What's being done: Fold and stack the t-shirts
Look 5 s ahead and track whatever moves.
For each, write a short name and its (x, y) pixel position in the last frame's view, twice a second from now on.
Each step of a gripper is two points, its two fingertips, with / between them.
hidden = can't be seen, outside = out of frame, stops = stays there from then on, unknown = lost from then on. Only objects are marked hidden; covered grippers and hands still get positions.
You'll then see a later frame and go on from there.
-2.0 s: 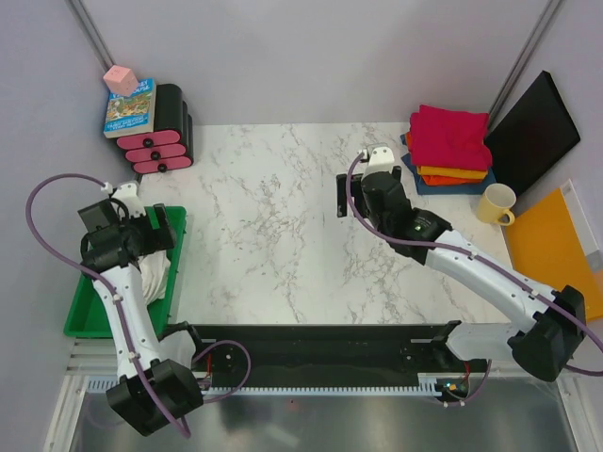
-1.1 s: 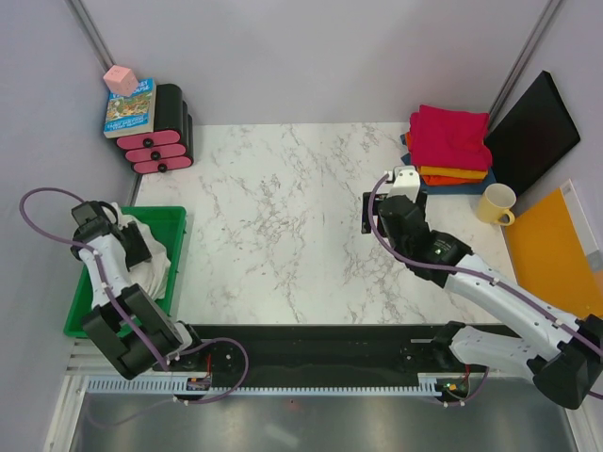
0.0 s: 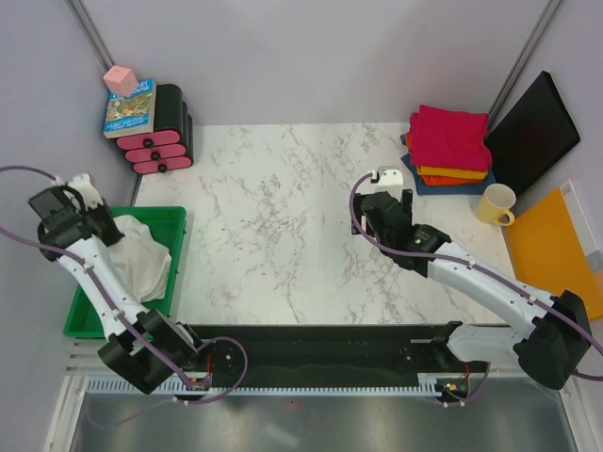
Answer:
white t-shirt: (138, 256) (140, 212) (227, 202) (283, 234) (276, 263) (275, 266) (274, 265) (272, 264) (297, 256) (321, 248) (320, 248)
robot's left gripper: (119, 234)/(119, 234) (159, 111)/(159, 111) (238, 106)/(238, 106) (316, 166)/(316, 166) (271, 168)/(293, 191) (226, 163)/(255, 175) (194, 201)/(226, 210) (193, 216)/(224, 223) (199, 229)/(227, 235) (222, 246)/(243, 251) (249, 261)/(266, 272)
robot's right gripper: (359, 215)/(391, 212) (355, 204)/(388, 202) (365, 200)/(398, 199) (369, 202)/(402, 203) (376, 202)/(410, 204) (350, 224)/(375, 221) (316, 228)/(336, 224) (324, 232)/(327, 232) (349, 212)/(349, 212) (364, 214)/(364, 214) (360, 219)/(360, 219)

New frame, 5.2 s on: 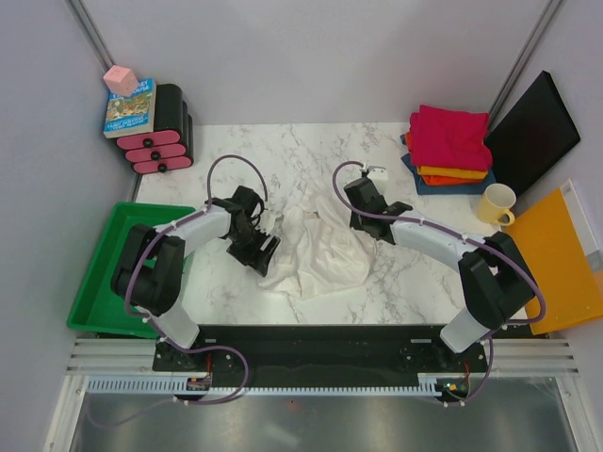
white t-shirt: (319, 248) (319, 248) (319, 248) (320, 248) (320, 248) (309, 166) (310, 158) (315, 172) (304, 206) (310, 205) (318, 204)
robot's left gripper: (248, 264)/(265, 275) (248, 263)/(256, 270) (249, 249)/(263, 260) (261, 259)/(273, 271) (267, 261)/(267, 261) (191, 154)/(191, 154) (195, 190)/(195, 190) (155, 145)/(155, 145) (170, 143)/(170, 143) (183, 156)/(205, 159) (220, 149)/(248, 160)
robot's right gripper: (359, 219)/(359, 219) (360, 217)/(360, 217) (360, 218)/(360, 218) (362, 220)/(362, 220) (365, 224)/(365, 224) (421, 145)/(421, 145) (412, 180)/(412, 180) (454, 130)/(454, 130) (408, 147)/(408, 147) (380, 145)/(385, 146) (370, 148)/(401, 152)

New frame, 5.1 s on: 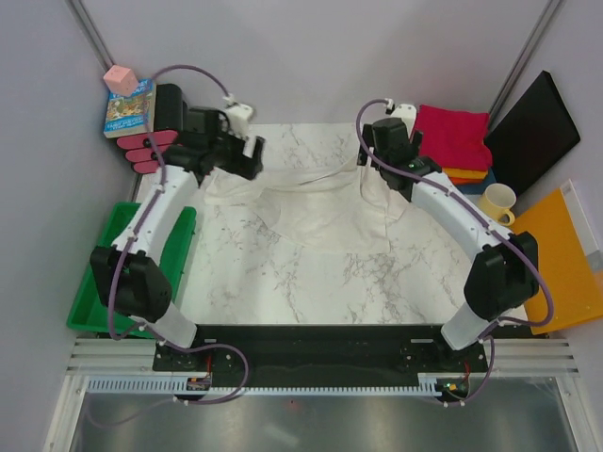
white t-shirt: (318, 203) (318, 203) (318, 203) (318, 203) (314, 206) (303, 211) (300, 212) (300, 212) (300, 212) (298, 211) (291, 209)
robot's left gripper: (235, 155)/(262, 168) (292, 201)/(312, 219) (334, 234)/(348, 256) (332, 247)/(335, 251) (301, 249)/(301, 249) (231, 224)/(240, 229) (247, 228)/(266, 243) (254, 258)/(270, 272) (254, 268)/(267, 279) (258, 269)/(258, 269) (239, 246)/(239, 246)
robot's right gripper: (369, 153)/(400, 157) (369, 218)/(397, 220) (387, 200)/(417, 207) (388, 201)/(418, 208) (385, 201)/(415, 208) (378, 206)/(407, 213) (374, 208)/(403, 214) (375, 209)/(403, 215) (374, 210)/(403, 216) (374, 221)/(402, 227) (354, 258)/(378, 262)

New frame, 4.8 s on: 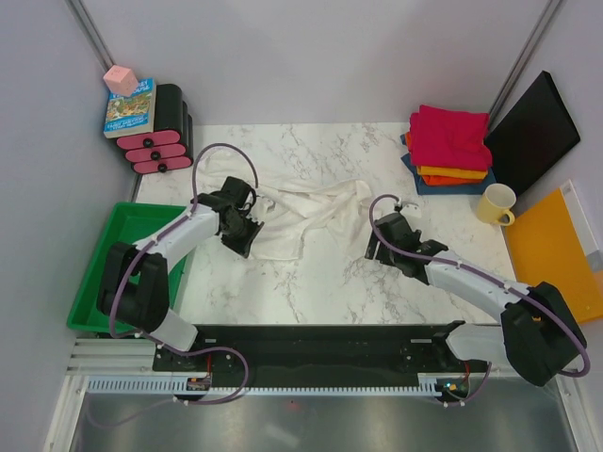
white t-shirt: (295, 211) (291, 208) (289, 210) (281, 215) (281, 215) (286, 207) (295, 193) (288, 200) stops
robot's left gripper: (247, 255)/(247, 255) (235, 242)/(235, 242) (216, 235)/(216, 235) (206, 234)/(206, 234) (208, 239)/(208, 239) (196, 228)/(196, 228) (159, 205)/(159, 205) (175, 224)/(175, 224) (177, 225)/(177, 225) stops
robot's right gripper: (369, 249)/(393, 255) (360, 242)/(385, 248) (372, 190)/(393, 199) (352, 221)/(374, 227) (342, 208)/(363, 213) (370, 200)/(370, 200) (407, 137)/(416, 141) (360, 183)/(383, 187) (357, 230)/(379, 232) (359, 235)/(375, 237) (357, 230)/(370, 232)

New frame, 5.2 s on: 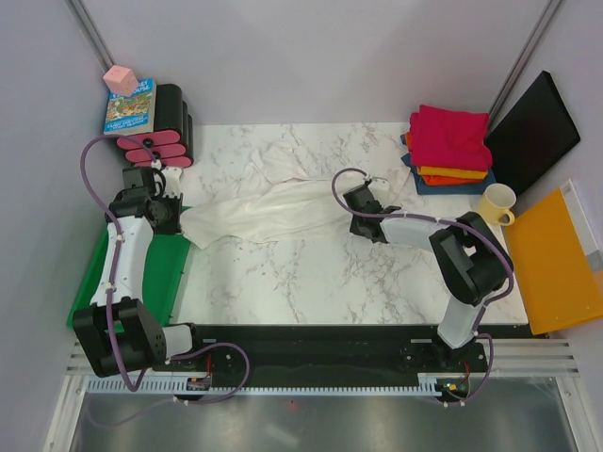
white t-shirt: (286, 202) (290, 203) (294, 191) (298, 202) (295, 199) (301, 187) (318, 206) (300, 242) (305, 236) (303, 213) (302, 206)
robot's left gripper: (178, 229)/(178, 229) (178, 226)/(178, 226) (155, 177)/(155, 177) (95, 168)/(95, 168) (121, 137)/(121, 137) (79, 119)/(79, 119) (54, 184)/(54, 184) (136, 142)/(136, 142) (189, 141)/(189, 141) (201, 111)/(201, 111) (223, 105)/(223, 105)
robot's right gripper: (358, 227)/(363, 228) (374, 228)/(374, 228) (416, 146)/(416, 146) (506, 102)/(506, 102) (464, 107)/(464, 107) (500, 99)/(500, 99) (536, 107)/(536, 107) (450, 114)/(450, 114) (402, 137)/(402, 137) (395, 130)/(395, 130) (401, 128)/(401, 128)

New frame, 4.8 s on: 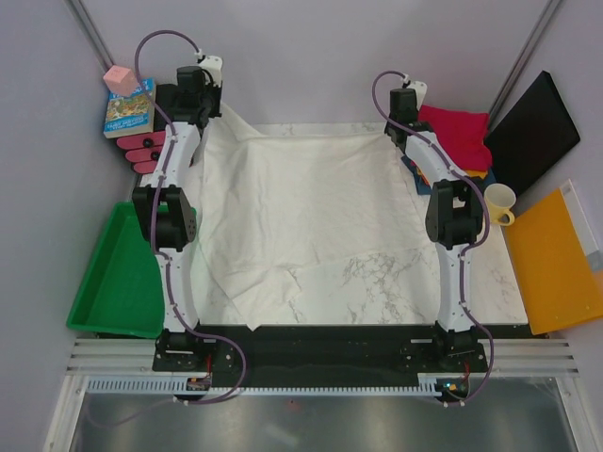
white t-shirt: (301, 205) (302, 207) (302, 211) (302, 215) (302, 222) stops
robot's left gripper: (215, 103)/(215, 103) (223, 107)/(223, 107) (219, 117)/(219, 117) (219, 139)/(219, 139) (219, 176)/(219, 176) (223, 205)/(223, 205) (212, 208)/(231, 212) (232, 167)/(233, 167) (235, 186)/(235, 186) (219, 172)/(219, 172) (213, 170)/(216, 170)
robot's right gripper: (399, 127)/(399, 127) (402, 131)/(402, 131) (402, 135)/(402, 135) (405, 151)/(405, 151) (409, 183)/(409, 183) (409, 192)/(409, 192) (405, 190)/(410, 192) (386, 145)/(386, 145) (381, 171)/(381, 171) (385, 170)/(385, 170) (386, 168)/(389, 169)

